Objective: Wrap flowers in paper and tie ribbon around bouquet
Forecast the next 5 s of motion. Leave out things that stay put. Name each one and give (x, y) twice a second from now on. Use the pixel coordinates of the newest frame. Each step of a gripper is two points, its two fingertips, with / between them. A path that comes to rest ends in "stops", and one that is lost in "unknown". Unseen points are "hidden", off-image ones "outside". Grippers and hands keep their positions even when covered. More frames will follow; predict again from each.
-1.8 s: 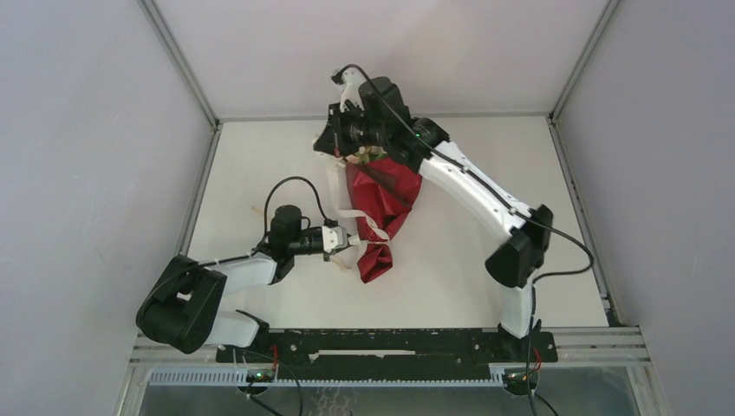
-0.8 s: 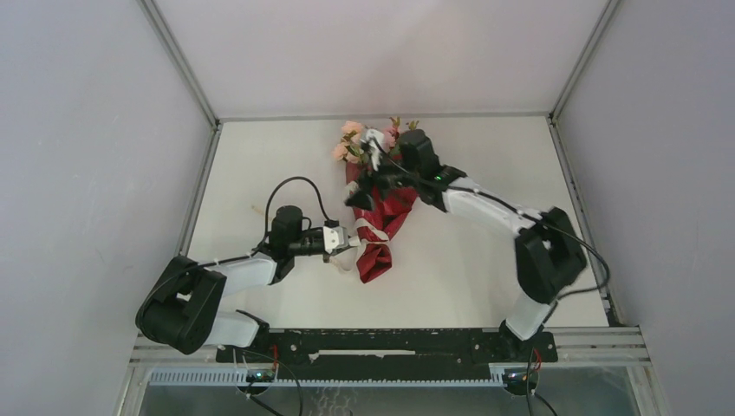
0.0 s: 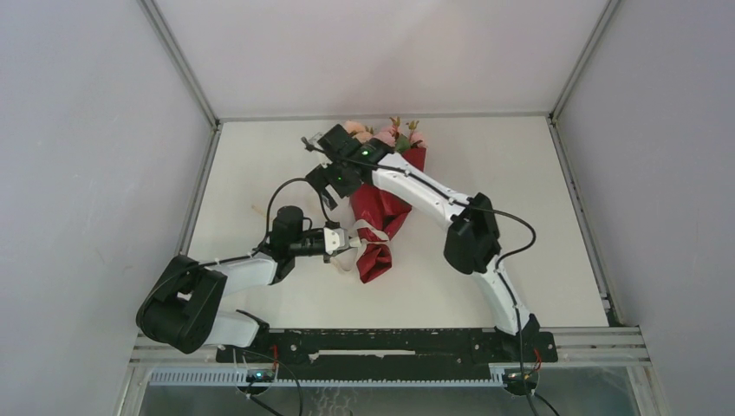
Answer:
cream ribbon: (343, 237) (337, 232) (335, 231) (334, 231) (332, 231) (330, 231) (330, 231) (330, 231) (332, 234) (350, 249) (364, 251)
robot's left gripper: (362, 243)/(362, 243) (362, 243)/(362, 243) (361, 246)/(361, 246) (362, 246)/(362, 246) (343, 207)/(350, 230) (286, 178)/(312, 181) (303, 199)/(317, 201) (310, 193)/(310, 193) (311, 203)/(311, 203) (384, 253)/(384, 253) (425, 258)/(425, 258)
robot's right gripper: (333, 201)/(355, 183) (360, 248)/(360, 220) (354, 246)/(354, 230) (357, 239)/(357, 239) (361, 226)/(361, 226) (356, 231)/(356, 231) (356, 231)/(356, 231) (357, 231)/(357, 231) (360, 225)/(360, 225) (362, 217)/(362, 217) (364, 217)/(364, 217)

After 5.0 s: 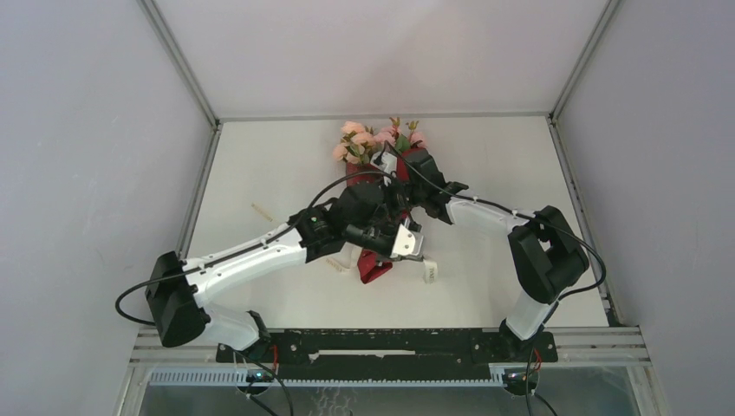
robot's left gripper: (423, 259)/(423, 259) (406, 233)/(403, 261) (342, 219)/(360, 237) (346, 219)/(358, 230) (362, 230)/(362, 230) (359, 232)/(359, 232) (358, 233)/(358, 233) (356, 231)/(356, 231) (357, 235)/(357, 235) (351, 226)/(351, 226) (334, 220)/(346, 221)
robot's right gripper: (364, 218)/(364, 218) (367, 221)/(367, 221) (358, 222)/(358, 222) (355, 224)/(355, 224) (355, 223)/(355, 223) (372, 217)/(375, 215) (359, 231)/(364, 227) (364, 239)/(365, 238) (371, 227)/(371, 227) stops

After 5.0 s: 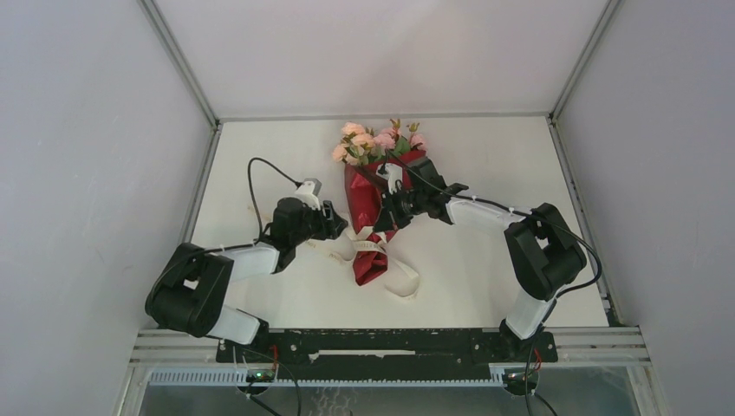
robot's left gripper: (332, 220)/(346, 221) (329, 210)/(340, 212) (361, 243)/(363, 253) (368, 241)/(368, 241) (364, 230)/(367, 241) (366, 222)/(370, 241) (370, 228)/(370, 228) (370, 230)/(370, 230) (367, 235)/(367, 235) (365, 237)/(365, 237) (363, 239)/(363, 239)
robot's right gripper: (375, 229)/(375, 229) (374, 228)/(374, 228) (374, 227)/(374, 227) (371, 229)/(371, 229) (371, 230)/(371, 230) (371, 231)/(371, 231) (376, 224)/(379, 223) (368, 228)/(370, 227) (367, 240)/(371, 239) (362, 246)/(366, 244) (362, 249)/(362, 249)

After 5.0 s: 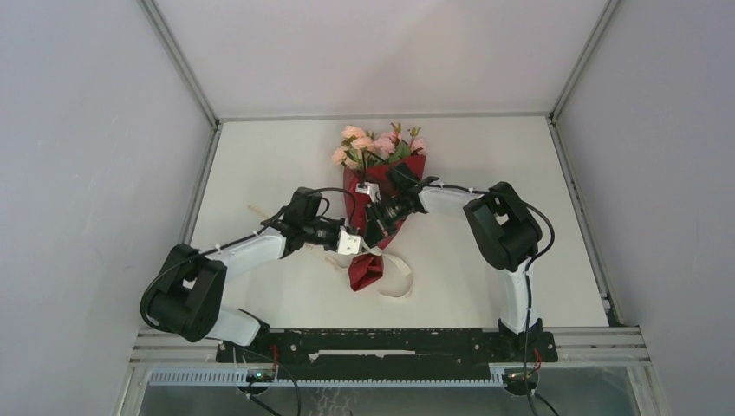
flower bouquet in red paper: (377, 195) (377, 195) (377, 195) (377, 193) (377, 193) (377, 192) (377, 189) (376, 185) (372, 182) stops
cream ribbon: (364, 256) (366, 254) (367, 254) (367, 248) (367, 248) (365, 246) (367, 245) (362, 241) (350, 239) stops
robot's left gripper: (362, 239)/(362, 239) (345, 233)/(338, 252) (342, 231)/(342, 231) (341, 232)/(341, 232) (341, 232)/(341, 232) (339, 230)/(339, 230) (329, 232)/(329, 232) (329, 231)/(329, 231) (303, 235)/(303, 235) stops
robot's right gripper: (363, 248)/(363, 248) (364, 244)/(364, 244) (366, 246)/(366, 246) (377, 236)/(377, 236) (379, 236)/(379, 236) (392, 228)/(392, 228) (423, 248)/(423, 248) (431, 248)/(431, 248) (436, 249)/(436, 249) (356, 249)/(366, 243) (347, 248)/(353, 244)

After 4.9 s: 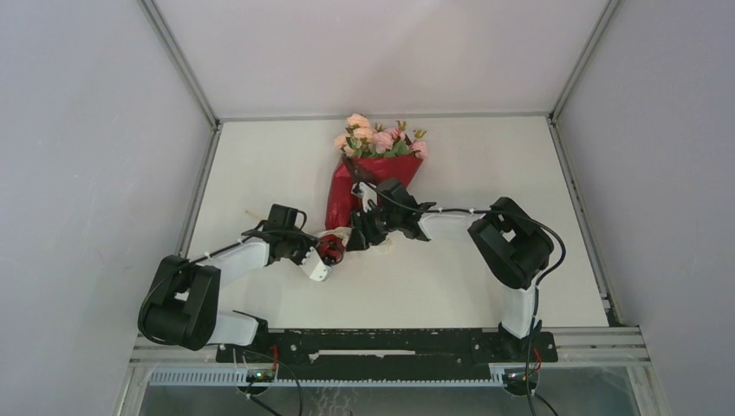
flower bouquet in red paper: (371, 182) (371, 182) (371, 182) (373, 179) (376, 176) (378, 174) (381, 179) (384, 184) (389, 189) stops
cream ribbon: (349, 239) (346, 245) (349, 247) (351, 244) (352, 241) (356, 239) (367, 244) (379, 249) (397, 253) (396, 251) (391, 251)
robot's left gripper: (305, 239)/(305, 239) (306, 236)/(306, 236) (306, 236)/(306, 236) (306, 235)/(306, 235) (312, 205)/(312, 205) (327, 196)/(327, 196) (331, 204)/(331, 204) (334, 209)/(334, 209) (367, 245)/(366, 247) (374, 225)/(374, 258) (266, 208)/(297, 216)
robot's right gripper: (347, 248)/(354, 244) (362, 278)/(362, 278) (378, 257)/(391, 247) (365, 240)/(379, 232) (371, 245)/(371, 245) (382, 262)/(382, 262) (386, 272)/(386, 272) (389, 275)/(390, 275) (434, 243)/(449, 245) (469, 226)/(490, 232) (502, 208)/(524, 217)

